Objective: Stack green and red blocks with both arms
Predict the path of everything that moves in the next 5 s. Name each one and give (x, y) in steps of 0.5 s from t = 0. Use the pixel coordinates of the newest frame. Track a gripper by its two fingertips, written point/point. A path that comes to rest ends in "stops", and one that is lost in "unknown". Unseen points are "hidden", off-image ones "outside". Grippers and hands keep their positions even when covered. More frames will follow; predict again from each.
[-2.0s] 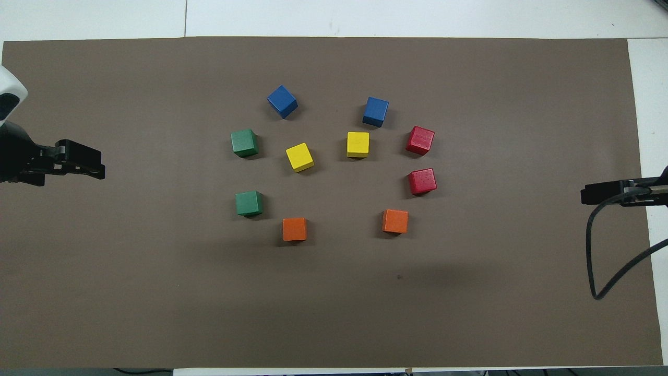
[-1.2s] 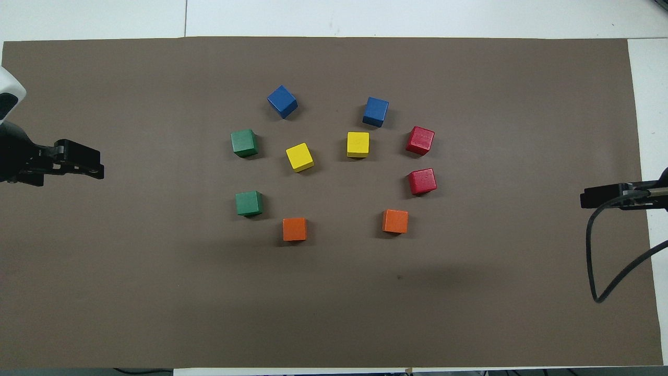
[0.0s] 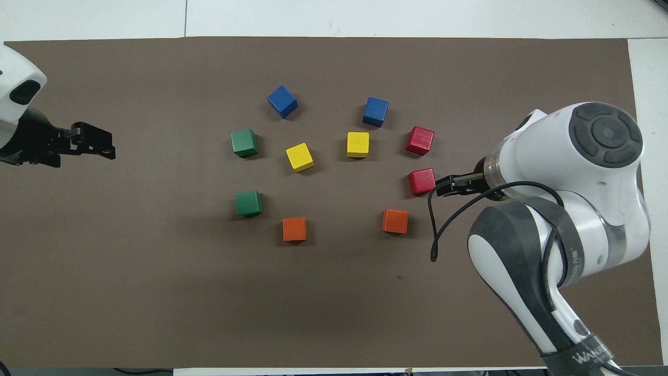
green block: (248, 203) (248, 203) (248, 203) (248, 203) (248, 203) (248, 203) (245, 203) (193, 188) (141, 177) (127, 177) (126, 179)
red block: (422, 182) (422, 182) (422, 182) (422, 182) (422, 182) (421, 182) (420, 181) (436, 169) (476, 159) (526, 165) (540, 171)
robot's left gripper: (106, 150)/(54, 158) (143, 154)/(99, 165) (218, 164)/(176, 174) (246, 187)/(208, 194) (260, 190)/(222, 197) (262, 193)/(226, 200) (256, 194)/(232, 200) (207, 175)/(184, 181) (119, 168)/(96, 170) (122, 167)/(99, 168) (131, 171)/(109, 172)
robot's right gripper: (491, 186)/(446, 191) (476, 183)/(434, 183) (455, 178)/(415, 178) (449, 174)/(411, 176) (446, 176)/(409, 178) (440, 181)/(403, 184) (436, 184)/(403, 187) (434, 178)/(412, 179) (512, 155)/(489, 157) (553, 167)/(531, 169) (552, 175)/(530, 179)

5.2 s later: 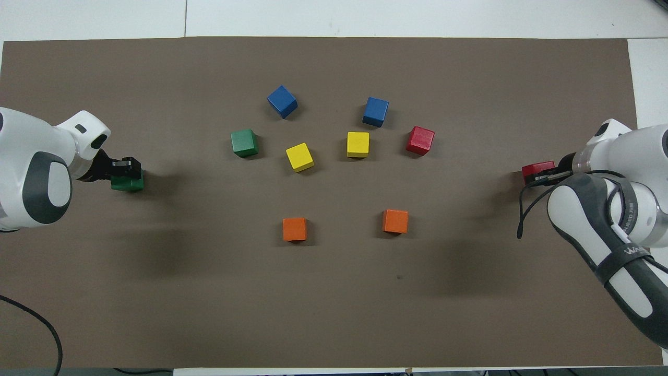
green block: (244, 143) (244, 143) (244, 143) (244, 143) (244, 143) (244, 144) (238, 142) (174, 143) (117, 158) (107, 171) (114, 174)
robot's left gripper: (133, 171)/(112, 173) (138, 171)/(113, 175) (132, 135)/(92, 142) (219, 126)/(180, 137) (254, 119)/(217, 129) (256, 134)/(222, 144) (248, 136)/(228, 143) (197, 128)/(174, 134) (105, 155)/(80, 158) (124, 171)/(101, 174) (125, 167)/(102, 170)
robot's right gripper: (549, 177)/(528, 181) (550, 178)/(530, 182) (550, 178)/(529, 183) (548, 180)/(526, 183) (559, 177)/(524, 182) (556, 152)/(514, 157) (479, 145)/(436, 148) (461, 135)/(421, 134) (453, 130)/(414, 124) (444, 135)/(410, 129) (442, 141)/(409, 136)

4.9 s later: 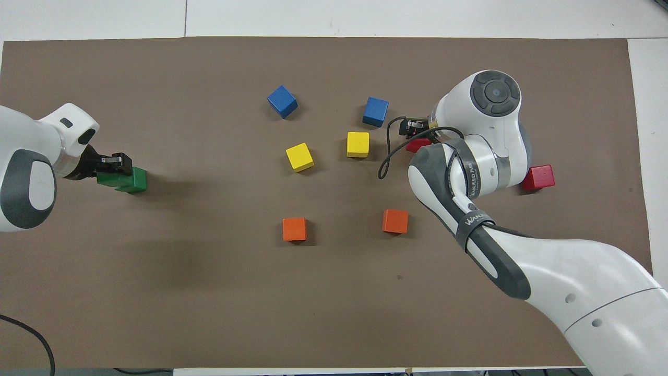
red block: (420, 140) (421, 141) (429, 142) (501, 136) (563, 148) (558, 158) (556, 165) (555, 169) (549, 173) stops
robot's left gripper: (124, 167)/(102, 170) (121, 167)/(98, 169) (121, 167)/(99, 170) (124, 167)/(101, 170) (128, 169)/(98, 172) (128, 166)/(89, 170) (93, 159)/(46, 164) (76, 157)/(23, 160) (81, 152)/(25, 153) (80, 147)/(24, 148) (79, 148)/(21, 148)
robot's right gripper: (442, 140)/(409, 134) (441, 146)/(409, 140) (437, 147)/(417, 144) (512, 137)/(488, 138) (576, 153)/(553, 158) (569, 160)/(546, 165) (567, 166)/(545, 170) (565, 171)/(543, 174) (559, 174)/(537, 178) stops

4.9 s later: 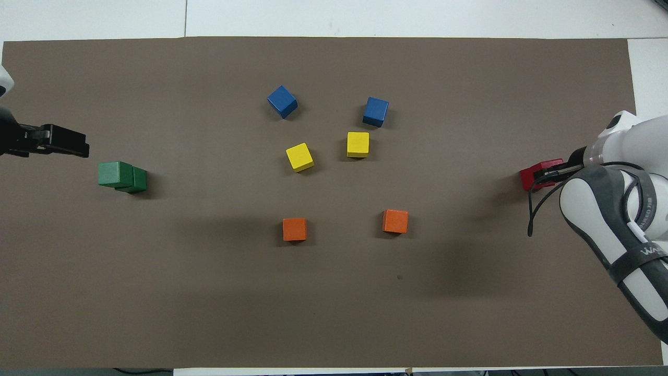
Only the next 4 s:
robot's right gripper: (559, 174)/(537, 178) (558, 174)/(537, 178) (569, 172)/(531, 179) (579, 155)/(538, 162) (607, 153)/(555, 160) (626, 164)/(572, 170) (622, 168)/(568, 171) (639, 167)/(583, 169) (640, 167)/(583, 169)

